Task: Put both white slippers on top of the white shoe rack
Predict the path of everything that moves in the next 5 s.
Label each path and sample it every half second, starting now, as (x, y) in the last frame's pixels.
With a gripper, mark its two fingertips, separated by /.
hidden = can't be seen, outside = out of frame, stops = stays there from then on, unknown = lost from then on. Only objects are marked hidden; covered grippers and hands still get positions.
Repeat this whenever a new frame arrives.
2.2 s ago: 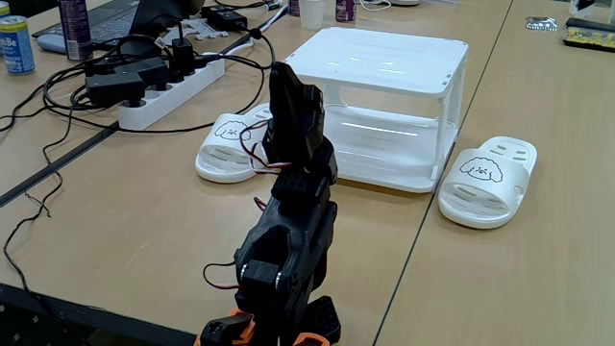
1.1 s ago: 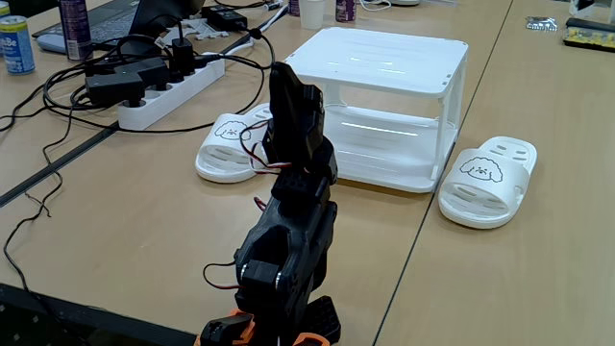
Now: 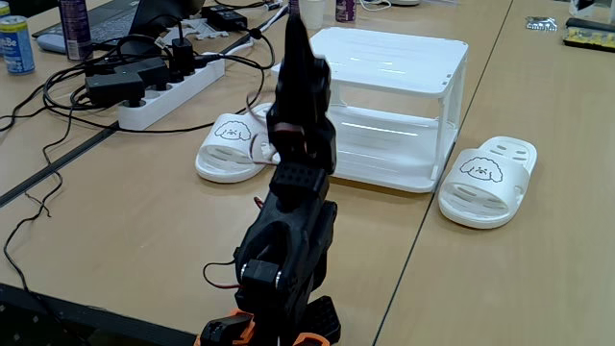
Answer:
white slipper with dog drawing: (238, 142) (238, 142) (238, 142) (238, 142) (238, 142) (238, 142) (238, 142) (238, 142) (238, 142) (238, 138) (219, 117)
gripper: (300, 5)/(300, 5) outside outside (250, 40)/(249, 41) (232, 136)/(232, 138) (219, 148)/(219, 153) (211, 139)/(210, 152) (218, 129)/(215, 148) (234, 134)/(232, 153) (236, 131)/(233, 146) (207, 126)/(206, 129)

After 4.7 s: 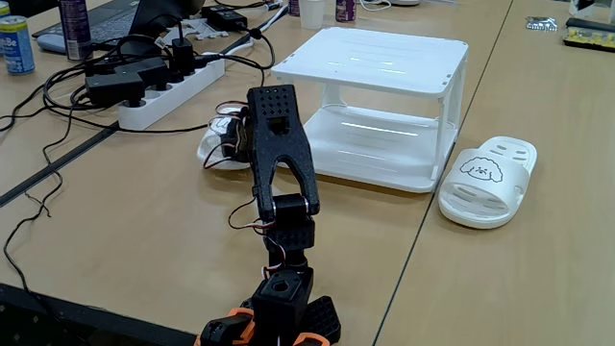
white slipper with dog drawing: (238, 136) (207, 104) (175, 73) (202, 43) (244, 14) (276, 15) (307, 25) (328, 33) (339, 40) stops
gripper: (235, 129)/(235, 132) (172, 116)/(171, 119) (154, 58)/(154, 60) (195, 20)/(195, 23) outside outside outside/(305, 2) (308, 19)/(308, 21) (325, 23)/(322, 32) (332, 34)/(329, 44) (354, 36)/(351, 46)

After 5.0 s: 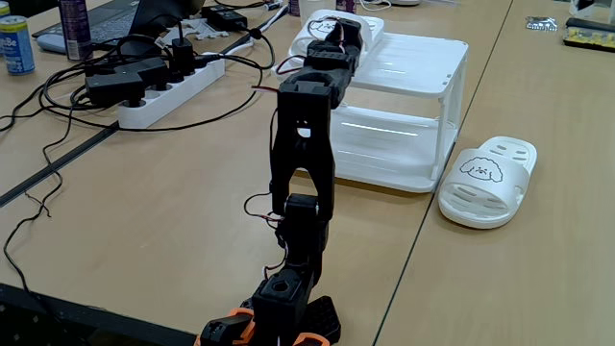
white slipper with dog drawing: (487, 183) (487, 183) (487, 183) (487, 183) (487, 183) (487, 183) (487, 183) (487, 183) (488, 182) (505, 176) (555, 151)
gripper: (354, 36)/(351, 46) (342, 37)/(339, 47) (362, 21)/(359, 32) (501, 98)/(496, 109) (482, 156)/(472, 173) (469, 175)/(459, 191) (480, 174)/(471, 190) (483, 174)/(474, 190) (492, 166)/(483, 182) (499, 167)/(498, 169) (558, 135)/(556, 137)

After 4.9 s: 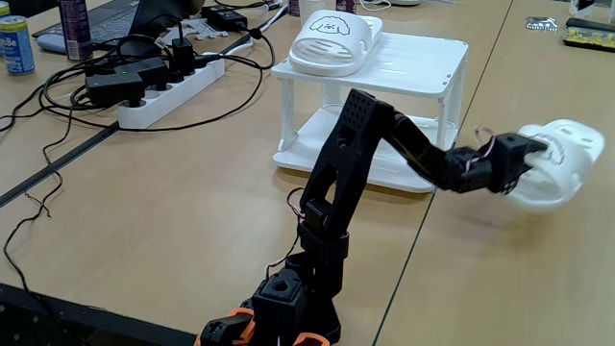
white slipper with dog drawing: (552, 164) (568, 98) (506, 45) (467, 33) (434, 31) (419, 37) (417, 47) (416, 51) (410, 51) (404, 52) (398, 53)
gripper: (548, 147)/(547, 149) (569, 77)/(568, 79) (508, 20)/(508, 22) (446, 8)/(445, 11) (432, 7)/(432, 9) (427, 21)/(426, 23) (426, 28)/(425, 30) (426, 27)/(423, 37) (421, 30)/(416, 43) (399, 27)/(394, 40) (392, 27)/(388, 40)

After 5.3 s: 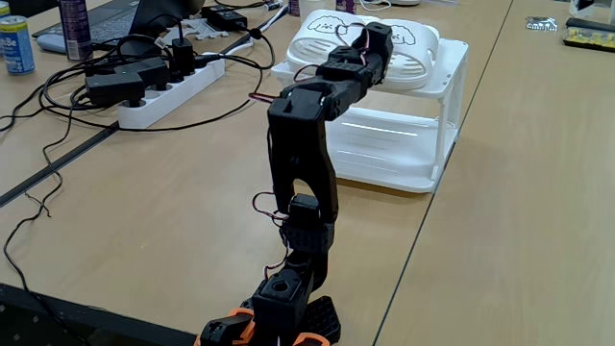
gripper: (390, 34)/(386, 47) (386, 35)/(382, 49) (421, 47)/(420, 49) (396, 71)/(396, 73) (376, 82)/(375, 83) (378, 86)/(378, 87) (380, 83)/(379, 84) (381, 78)/(380, 79) (379, 82)/(379, 84) (380, 74)/(380, 76) (383, 70)/(382, 71)

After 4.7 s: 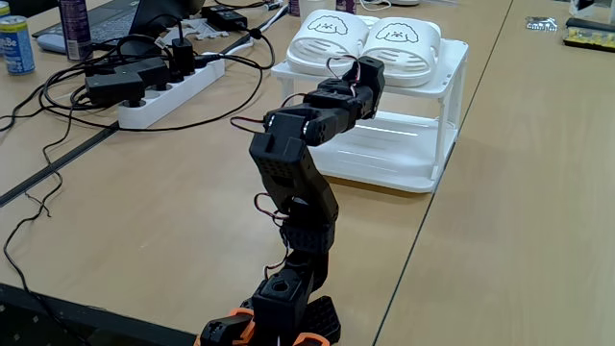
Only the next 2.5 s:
gripper: (382, 70)/(382, 71) (381, 64)/(381, 65) (368, 86)/(367, 87) (338, 8)/(338, 8) (290, 41)/(290, 40) (280, 59)/(281, 58)

